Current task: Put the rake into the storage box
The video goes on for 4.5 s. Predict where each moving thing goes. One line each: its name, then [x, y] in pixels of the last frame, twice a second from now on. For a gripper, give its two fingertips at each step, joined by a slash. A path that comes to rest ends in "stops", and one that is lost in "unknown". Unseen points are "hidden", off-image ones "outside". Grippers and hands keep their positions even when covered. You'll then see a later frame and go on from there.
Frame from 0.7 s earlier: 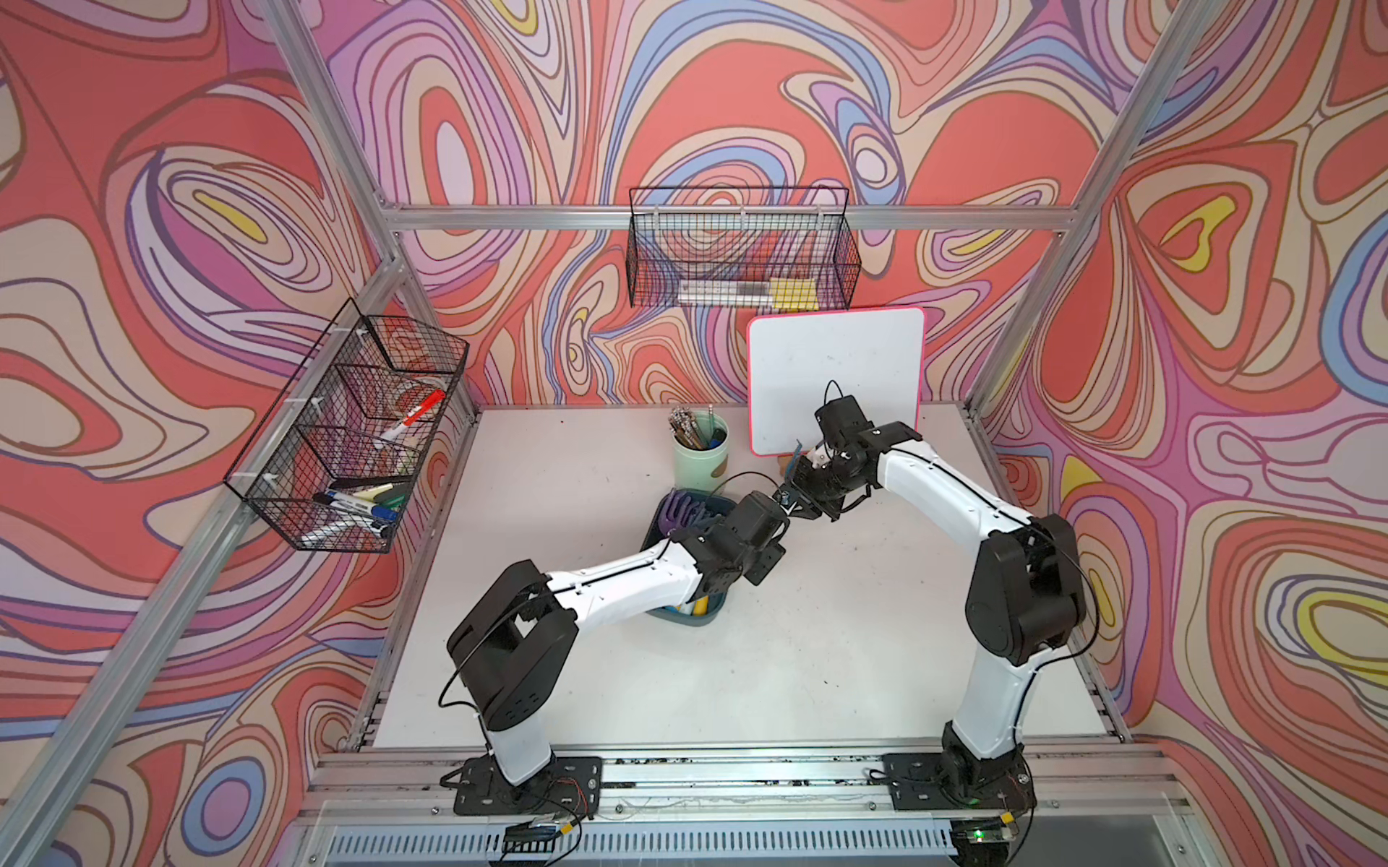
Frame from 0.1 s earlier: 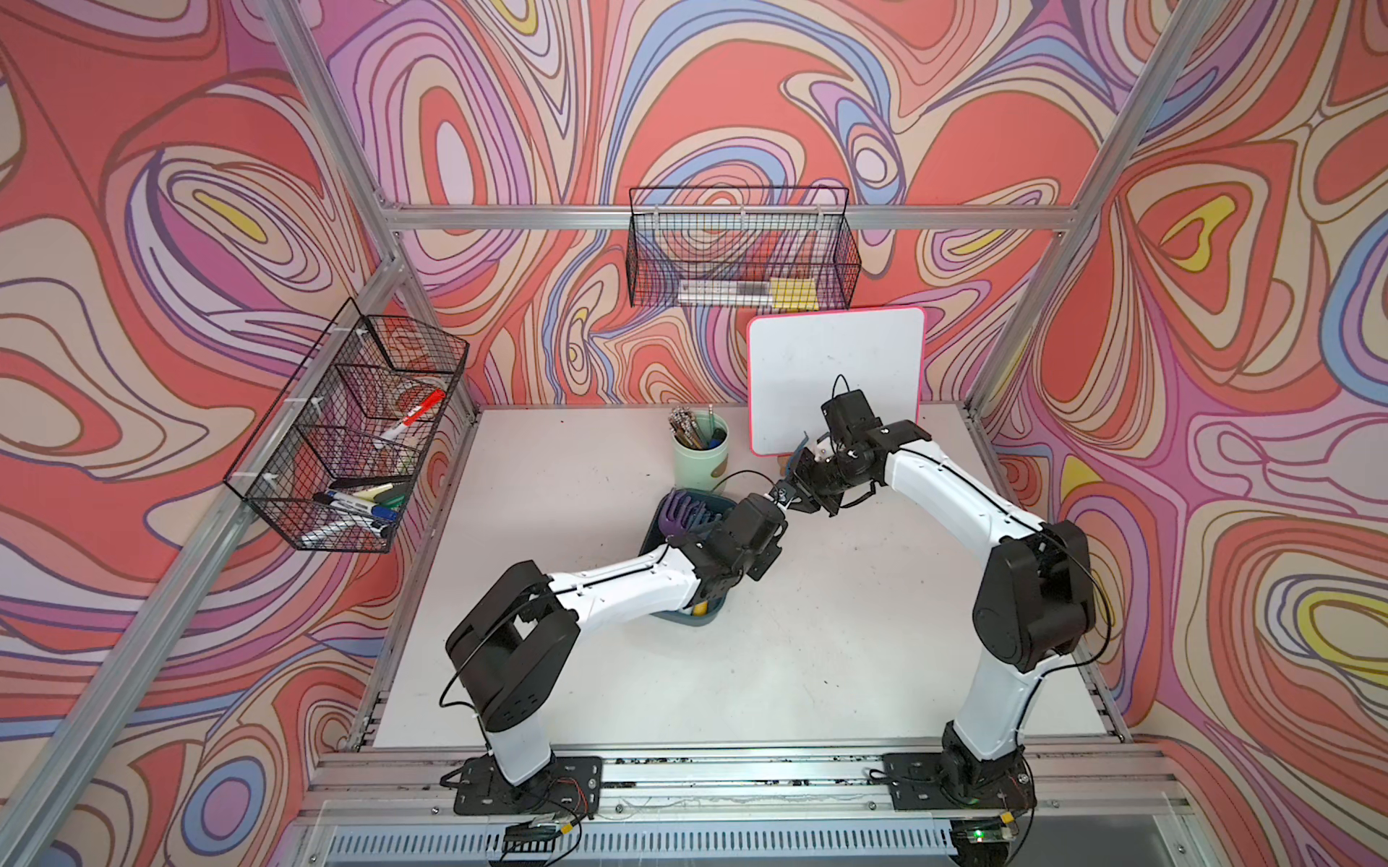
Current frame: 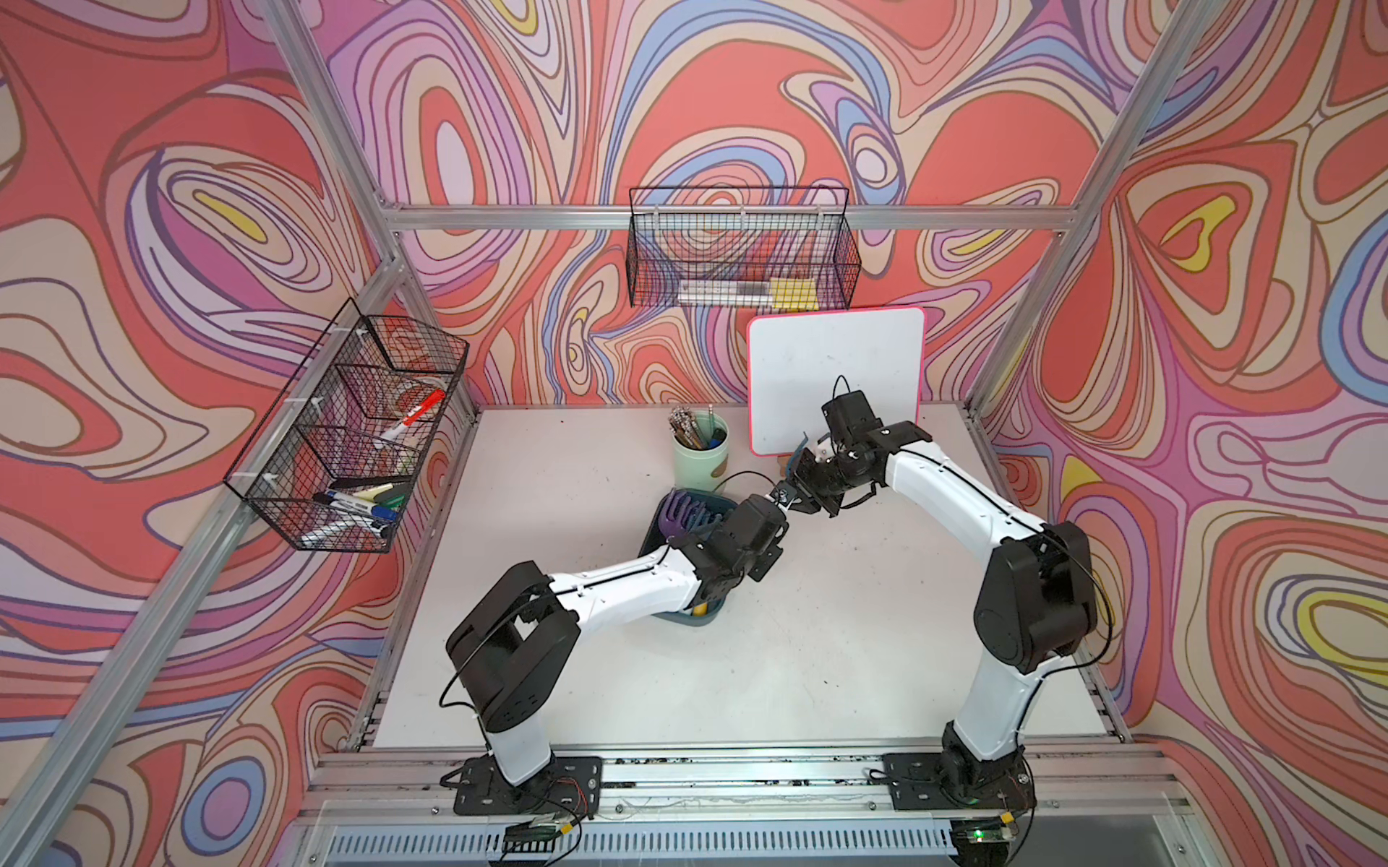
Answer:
blue rake with yellow handle: [787, 481] [771, 494] [740, 512] [701, 527] [696, 557] stops
robot's left gripper: [753, 524]/[764, 533] [744, 532]/[756, 540] [717, 539]/[729, 547] [676, 548]/[690, 554] [661, 577]/[675, 582] [669, 576]/[688, 583] [640, 536]/[693, 550] [530, 512]/[583, 510] [517, 514]/[569, 512] [521, 531]/[574, 526]
robot's right gripper: [772, 499]/[778, 505] [765, 505]/[771, 511] [764, 513]/[775, 522] [768, 518]/[780, 526] [769, 520]/[781, 529] [771, 528]/[784, 536] [781, 533]/[795, 541] [903, 516]/[918, 526] [907, 484]/[924, 491] [895, 467]/[915, 471]

